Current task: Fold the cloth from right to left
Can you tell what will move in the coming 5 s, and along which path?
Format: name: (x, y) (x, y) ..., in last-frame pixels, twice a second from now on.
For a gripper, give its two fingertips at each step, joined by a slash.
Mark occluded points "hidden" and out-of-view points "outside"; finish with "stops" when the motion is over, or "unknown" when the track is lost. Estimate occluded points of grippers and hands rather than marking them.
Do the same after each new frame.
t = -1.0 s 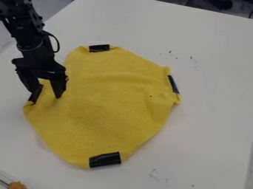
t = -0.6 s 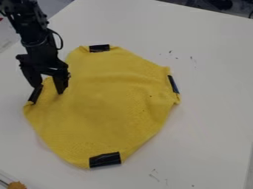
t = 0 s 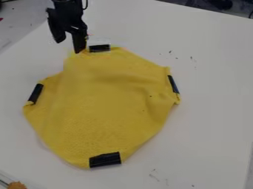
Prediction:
black robot gripper: (60, 41)/(78, 52) (81, 32)/(95, 43) (96, 33)/(108, 43) (101, 38)/(112, 47) (98, 37)/(109, 47) (95, 43)/(106, 52) (98, 43)/(104, 47) (98, 43)/(104, 48) (97, 42)/(105, 48) (96, 43)/(106, 51) (98, 45)/(104, 49)

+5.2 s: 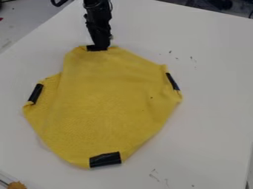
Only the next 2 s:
yellow cloth with black tape: (100, 104) (100, 102) (99, 101) (99, 106) (99, 111)
black robot gripper: (99, 47)/(102, 49) (99, 46)/(101, 48) (98, 44)/(100, 46) (93, 65)/(96, 67) (89, 86)/(92, 88)

